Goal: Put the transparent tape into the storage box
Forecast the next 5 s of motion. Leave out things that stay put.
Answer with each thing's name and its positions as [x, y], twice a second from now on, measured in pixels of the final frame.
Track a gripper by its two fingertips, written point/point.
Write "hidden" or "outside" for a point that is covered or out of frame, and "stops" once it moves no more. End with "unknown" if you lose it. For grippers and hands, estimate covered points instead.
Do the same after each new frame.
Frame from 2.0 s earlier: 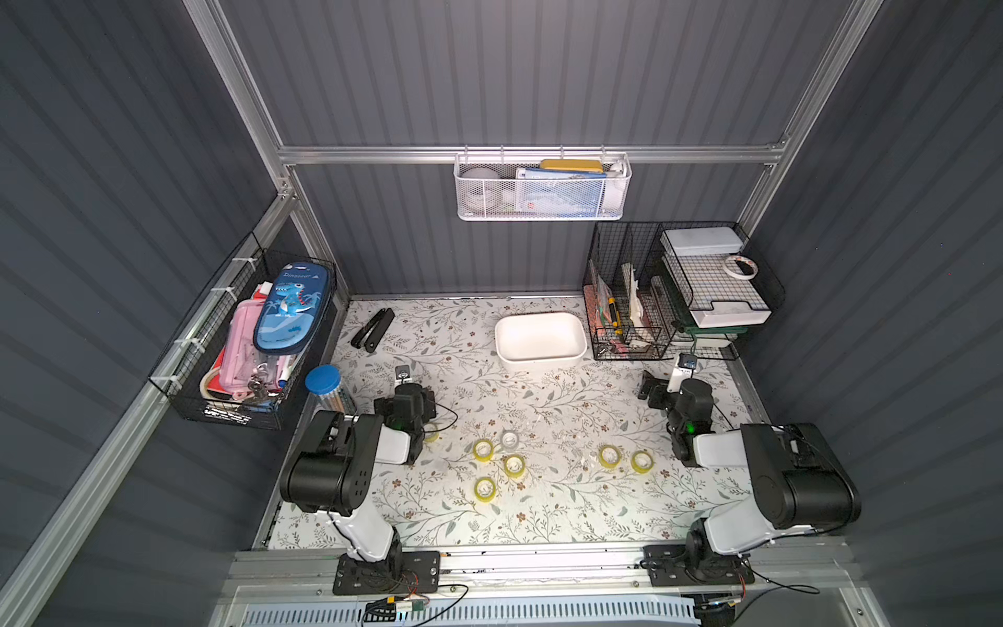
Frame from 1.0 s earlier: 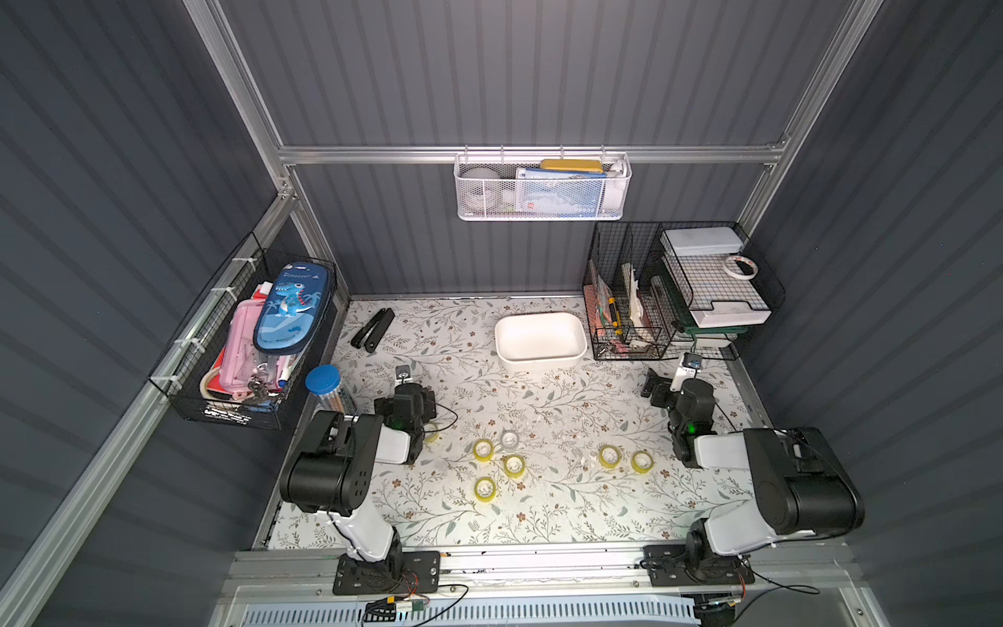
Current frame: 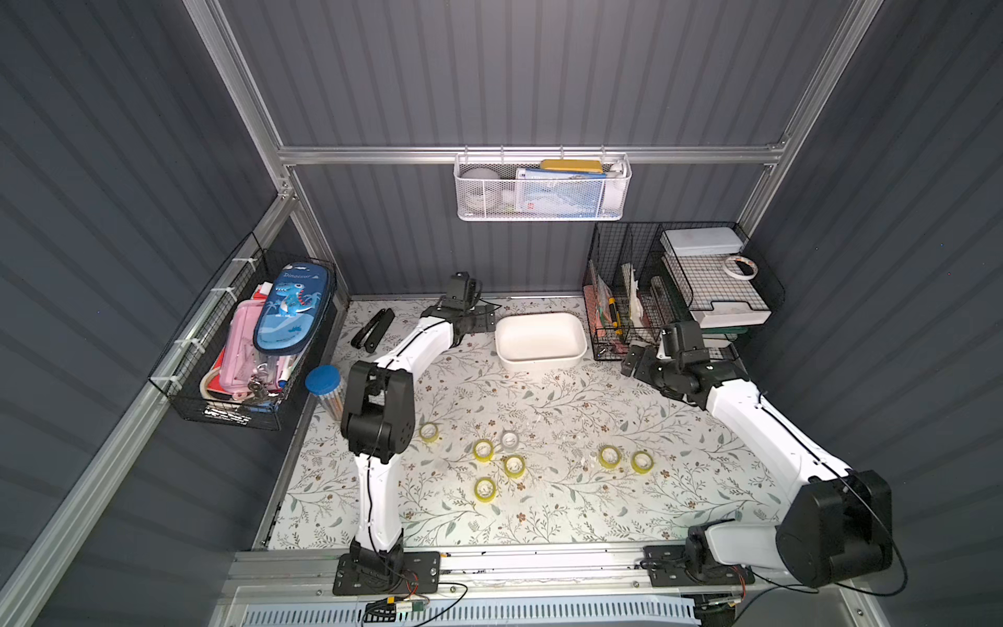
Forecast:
white storage box: [541, 340] [540, 341] [531, 349] [522, 368] [517, 380] stops
yellowish tape roll: [643, 461] [643, 461] [643, 461] [643, 461] [643, 461] [643, 461] [643, 461] [643, 461] [643, 461] [642, 458] [634, 433]
left gripper: [492, 307]/[492, 329] [505, 325]/[505, 346] [498, 341]/[495, 357] [489, 363]/[484, 378] [485, 383]/[478, 398] [486, 384]/[480, 400] [487, 380]/[484, 399] [490, 367]/[490, 389] stops
right gripper: [624, 373]/[632, 348] [613, 380]/[622, 356] [612, 381]/[620, 358] [610, 386]/[618, 363] [608, 397]/[616, 374] [609, 401]/[618, 377] [617, 413]/[626, 389] [635, 436]/[644, 410] [641, 457]/[650, 433] [639, 458]/[647, 441] [631, 428]/[639, 415]

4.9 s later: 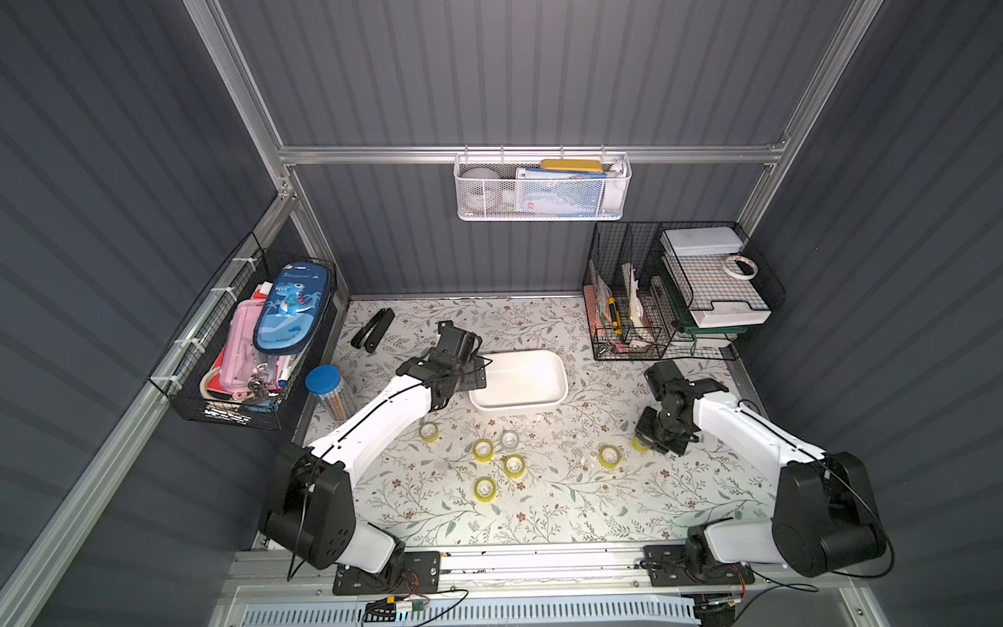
yellowish tape roll: [641, 442] [586, 373] [545, 364] [541, 373] stops
left gripper: [484, 364]/[484, 387] [475, 365]/[475, 388] [465, 369]/[466, 391] [459, 371]/[462, 395] [456, 372]/[459, 397] [454, 373]/[458, 397] [443, 390]/[450, 414] [431, 416]/[432, 438] [434, 423]/[420, 441] [434, 427]/[421, 442] [429, 406]/[417, 422]
right gripper: [638, 437]/[647, 425] [585, 371]/[588, 354] [544, 364]/[543, 347] [537, 373]/[534, 357] [533, 372]/[529, 351] [527, 362]/[523, 339] [529, 359]/[527, 334] [541, 375]/[541, 350] [542, 376]/[541, 349] [544, 374]/[544, 348] [549, 372]/[549, 345]

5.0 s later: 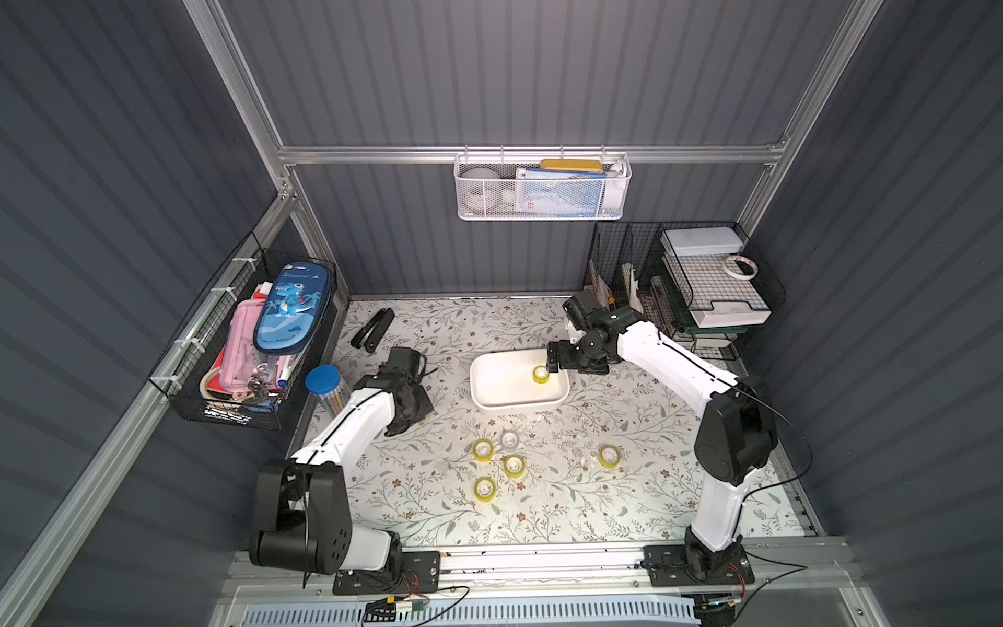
yellowish tape roll: hidden hidden [501, 359] [511, 367] [519, 369] stops
yellowish tape roll: [610, 456] [610, 456] [610, 456] [610, 456] [610, 456] [610, 456] [610, 456] [610, 456] [610, 456] [610, 456] [597, 429]
left gripper: [429, 406]/[417, 422] [472, 335]/[464, 354] [506, 350]/[501, 364] [516, 357]/[511, 371] [523, 358]/[517, 372] [528, 359]/[522, 373] [530, 356]/[525, 373] [523, 326]/[523, 351] [512, 340]/[514, 367] [512, 340]/[514, 367] [503, 344]/[505, 370]
right gripper: [549, 371]/[549, 345] [570, 379]/[570, 351] [585, 395]/[585, 368] [588, 400]/[588, 371] [589, 403]/[590, 375] [589, 407]/[591, 378] [591, 410]/[592, 382] [611, 433]/[616, 404] [608, 448]/[611, 422] [610, 456]/[613, 436] [596, 428]/[596, 411]

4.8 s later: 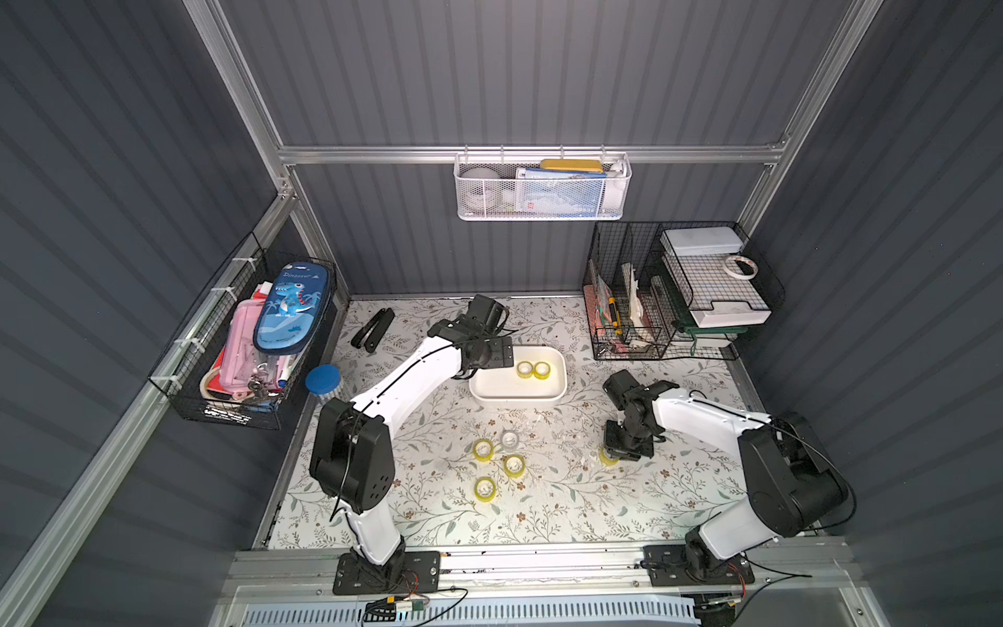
yellowish tape roll: [608, 455] [579, 392] [547, 383] stops
left gripper: [511, 340]/[512, 367] [491, 349]/[493, 376] [471, 365]/[473, 392] [467, 372]/[469, 399] [468, 374]/[470, 401] [469, 384]/[470, 411] [477, 403]/[478, 431] [486, 421]/[485, 446] [486, 435]/[482, 455] [485, 437]/[479, 454] [500, 383]/[496, 400]
right gripper: [607, 451]/[608, 434] [579, 394]/[578, 375] [546, 384]/[541, 367] [540, 390]/[534, 373] [539, 391]/[532, 371] [538, 376]/[531, 352] [547, 378]/[544, 351] [559, 390]/[559, 362] [566, 393]/[567, 365] [572, 392]/[574, 363] [574, 392]/[575, 362]

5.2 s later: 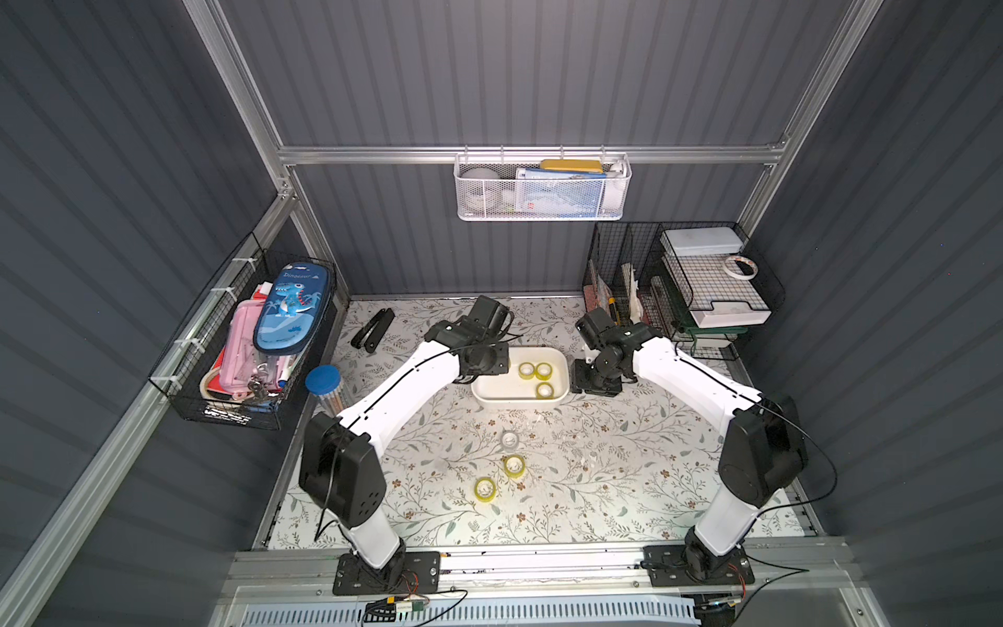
left gripper: [508, 356]/[505, 373] [522, 373]/[516, 389] [527, 378]/[520, 392] [528, 378]/[522, 392] [528, 378]/[522, 392] [530, 374]/[525, 391] [530, 367]/[527, 388] [504, 353]/[505, 381] [473, 386]/[476, 413] [464, 398]/[467, 425] [464, 396]/[468, 423]
right gripper: [574, 392]/[575, 362] [578, 389]/[580, 361] [580, 389]/[583, 359] [578, 390]/[580, 362] [577, 392]/[580, 362] [576, 389]/[578, 359] [574, 384]/[575, 355] [536, 406]/[532, 379] [519, 457]/[510, 433] [516, 468]/[506, 445] [516, 457]/[506, 439]

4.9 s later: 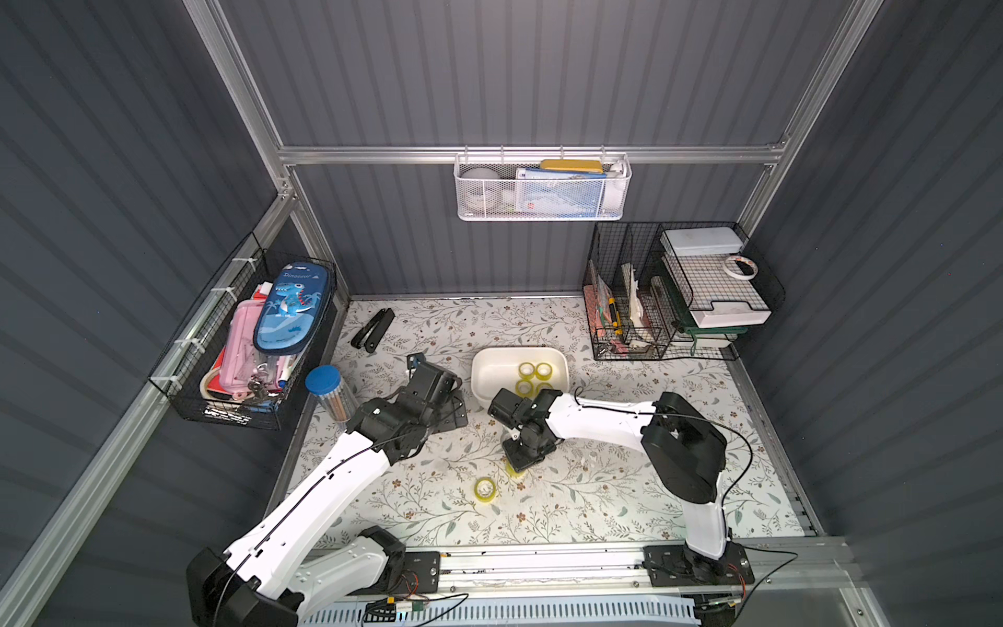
yellowish tape roll: [514, 466] [512, 396] [504, 373] hidden hidden hidden [508, 371] stops
left gripper: [462, 398]/[467, 425] [471, 389]/[473, 414] [479, 386]/[480, 411] [484, 384]/[487, 408] [489, 379]/[491, 403] [489, 379]/[491, 403] [487, 391]/[488, 417] [484, 418]/[484, 447] [485, 447]/[483, 475] [488, 466]/[484, 491] [489, 480]/[483, 498]
right gripper: [516, 470]/[506, 453] [517, 402]/[507, 385] [508, 380]/[498, 364] [505, 381]/[497, 365] [508, 382]/[500, 365] [506, 381]/[497, 362] [506, 380]/[498, 358] [519, 394]/[513, 368] [531, 410]/[527, 382] [534, 416]/[532, 388] [534, 417]/[533, 389]

